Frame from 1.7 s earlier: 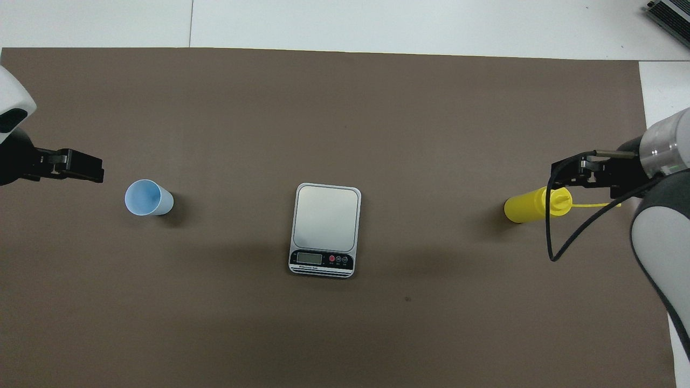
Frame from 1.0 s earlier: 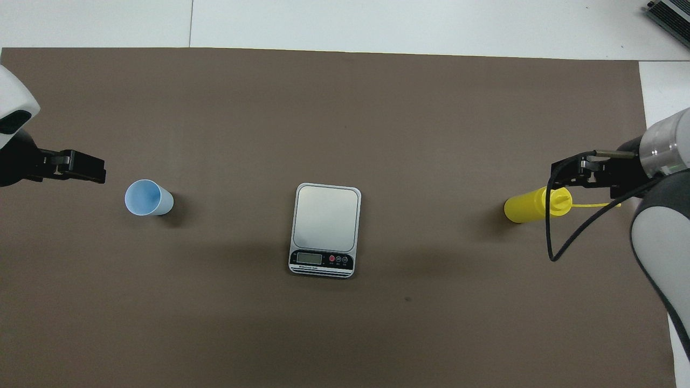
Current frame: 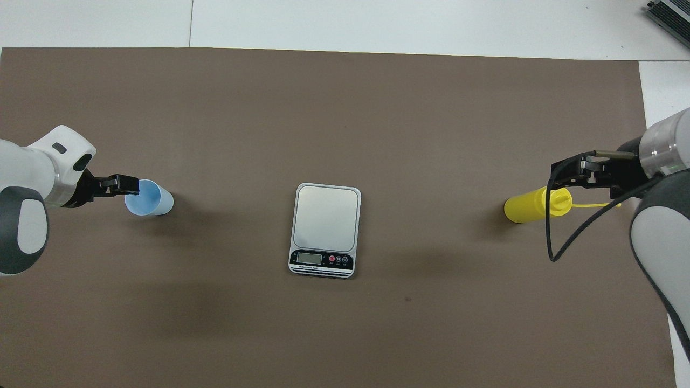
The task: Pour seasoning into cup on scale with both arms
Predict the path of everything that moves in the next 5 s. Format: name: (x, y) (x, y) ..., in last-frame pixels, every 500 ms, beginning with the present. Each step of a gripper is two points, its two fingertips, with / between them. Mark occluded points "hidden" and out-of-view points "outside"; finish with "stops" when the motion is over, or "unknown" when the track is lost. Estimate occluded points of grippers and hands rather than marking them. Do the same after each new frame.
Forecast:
blue plastic cup: (149, 198) (149, 198) (149, 198) (149, 176) (170, 154) (265, 164) (310, 185) (328, 206) stops
robot's left gripper: (132, 188)/(89, 194) (144, 190)/(104, 198) (145, 195)/(126, 200) (128, 184)/(126, 185) (149, 154)/(148, 154) (259, 169)/(257, 169) (311, 200)/(309, 200) (317, 210)/(315, 210) (317, 207)/(314, 208) (323, 197)/(290, 200) (252, 169)/(206, 172)

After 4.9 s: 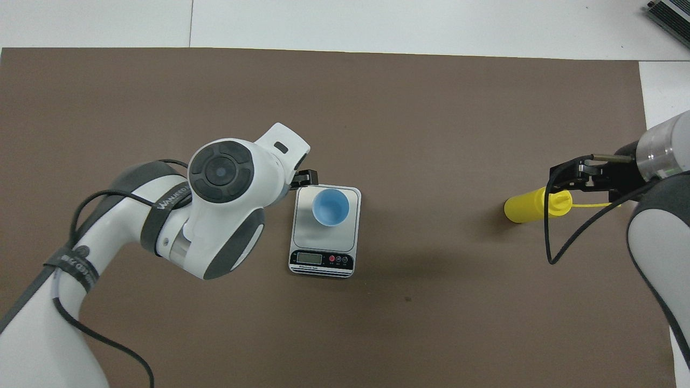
yellow squeeze bottle: (538, 204) (538, 204) (538, 204) (538, 204) (538, 204) (538, 204) (535, 202) (526, 198) (509, 193) (474, 186) (440, 186)
robot's left gripper: (267, 170)/(222, 174) (180, 172)/(130, 167) (116, 175)/(60, 167) (97, 163)/(38, 159) (105, 171)/(49, 166) stops
robot's right gripper: (609, 195)/(553, 187) (609, 195)/(554, 187) (614, 188)/(558, 184) (630, 176)/(588, 192) (633, 183)/(607, 211) (609, 200)/(593, 232) (564, 194)/(550, 227) (520, 182)/(503, 213) (507, 185)/(496, 206) (457, 176)/(448, 194) (435, 177)/(427, 197)

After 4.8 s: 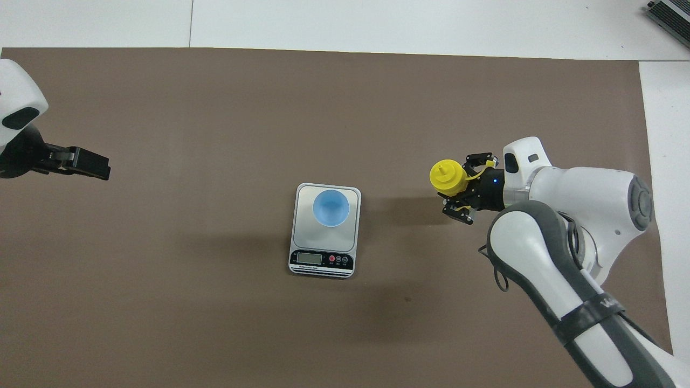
yellow squeeze bottle: (451, 184) (431, 184) (430, 177) (399, 171) (386, 165) (386, 164) (388, 171) (389, 172) (461, 191) (474, 182) (488, 170)
robot's right gripper: (442, 174)/(434, 193) (426, 179)/(421, 201) (417, 165)/(418, 188) (380, 162)/(388, 183) (369, 157)/(382, 176) (371, 155)/(387, 173) (374, 163)/(389, 180) (383, 174)/(394, 194) (443, 179)/(441, 203) (457, 171)/(451, 193) (477, 160)/(471, 179)

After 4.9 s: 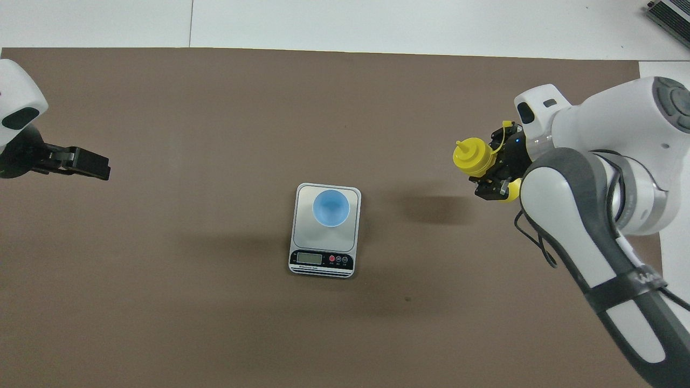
yellow squeeze bottle: (487, 170) (489, 166) (500, 187) (515, 188) (523, 191) (530, 195) stops
robot's right gripper: (476, 160)/(470, 180) (482, 164)/(476, 182) (492, 176)/(486, 192) (518, 167)/(505, 202) (543, 174)/(531, 209) (576, 170)/(567, 210) (629, 160)/(619, 203) (623, 158)/(601, 200) (574, 154)/(532, 184) (589, 157)/(534, 159) (585, 177)/(530, 172)

